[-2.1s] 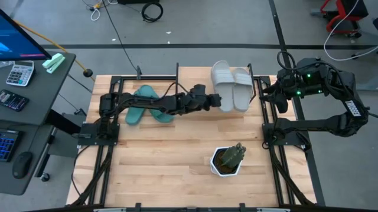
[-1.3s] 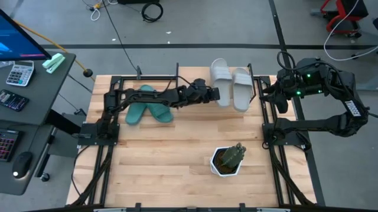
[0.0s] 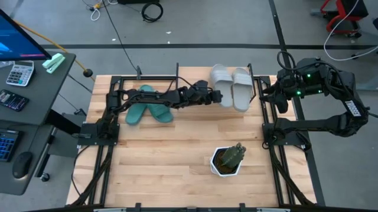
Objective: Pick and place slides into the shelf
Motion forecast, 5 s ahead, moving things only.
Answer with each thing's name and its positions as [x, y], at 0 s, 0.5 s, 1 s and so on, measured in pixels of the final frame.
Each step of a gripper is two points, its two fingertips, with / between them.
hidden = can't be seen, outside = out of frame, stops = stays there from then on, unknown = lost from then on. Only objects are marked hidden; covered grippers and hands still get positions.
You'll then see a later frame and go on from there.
robot's left gripper: [219, 96]/[223, 96] [219, 102]/[226, 101] [218, 103]/[224, 102] [216, 105]/[222, 104] [199, 100]/[206, 102] [166, 89]/[173, 92] [157, 90]/[164, 93] stops
robot's right gripper: [258, 99]/[260, 92] [258, 99]/[260, 93] [258, 100]/[260, 94] [255, 100]/[257, 93] [237, 92]/[239, 85] [225, 88]/[226, 80] [223, 87]/[223, 79] [222, 85]/[222, 78] [222, 82]/[222, 81] [224, 80]/[224, 79] [226, 80]/[227, 80]

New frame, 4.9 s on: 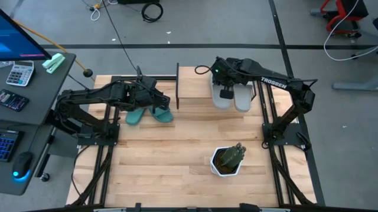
teal slide sandal: [156, 107] [156, 107] [156, 107] [156, 107] [156, 107] [156, 107] [155, 105] [153, 99] [150, 94] [160, 90] [174, 86]
robot's left gripper: [156, 90]/[163, 93] [156, 89]/[162, 92] [156, 89]/[162, 92] [147, 89]/[154, 92] [156, 99]/[162, 102] [152, 94]/[158, 97] [154, 101]/[158, 104] [156, 104]/[158, 105] [152, 97]/[152, 97] [147, 76]/[147, 76] [171, 77]/[172, 77]
robot's right gripper: [226, 80]/[226, 79] [228, 81]/[228, 80] [228, 85]/[229, 79] [222, 77]/[224, 68] [227, 79]/[230, 70] [226, 87]/[229, 77] stops

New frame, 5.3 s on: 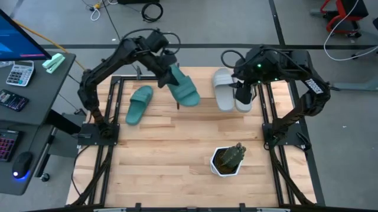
teal slide sandal: [181, 84] [191, 82] [192, 90] [191, 87] [191, 87] [191, 90] stops
robot's left gripper: [178, 85]/[178, 85] [185, 85]/[185, 86] [187, 91]/[187, 91] [187, 91]/[187, 91] [185, 87]/[185, 88] [186, 91]/[186, 92] stops

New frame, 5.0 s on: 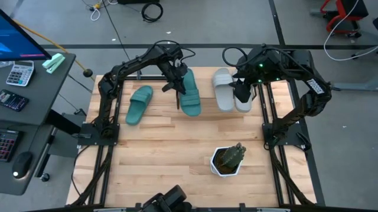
teal slide sandal: [189, 92] [190, 90] [192, 85] [193, 77] stops
robot's left gripper: [185, 94]/[185, 94] [186, 93]/[186, 93] [187, 85]/[187, 85] [187, 76]/[187, 76] [188, 79]/[188, 79] [183, 76]/[183, 76] [185, 77]/[185, 77] [185, 77]/[185, 78] [185, 77]/[184, 80] [186, 66]/[185, 72] [191, 68]/[192, 74]

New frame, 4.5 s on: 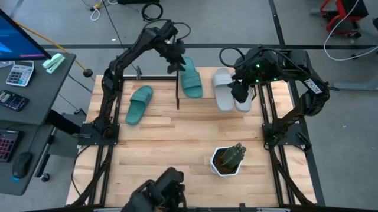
robot's left gripper: [186, 66]/[185, 72] [191, 68]/[192, 74] [194, 81]/[195, 87] [193, 82]/[195, 88] [195, 89]/[196, 93] [193, 88]/[194, 92] [194, 90]/[194, 90] [191, 92]/[191, 92] [196, 101]/[196, 105] [197, 100]/[198, 109] [197, 95]/[198, 103]
robot's right gripper: [228, 86]/[232, 79] [228, 86]/[232, 78] [229, 87]/[231, 78] [236, 84]/[239, 76] [245, 82]/[247, 74] stops

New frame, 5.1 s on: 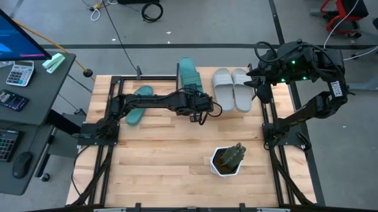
robot's left gripper: [196, 96]/[197, 103] [196, 99]/[196, 99] [194, 96]/[194, 96] [193, 90]/[193, 91] [210, 83]/[211, 84] [209, 82]/[209, 82] [205, 84]/[205, 84] [200, 84]/[200, 85] [198, 83]/[198, 84] [185, 74]/[186, 75] [152, 63]/[152, 63]

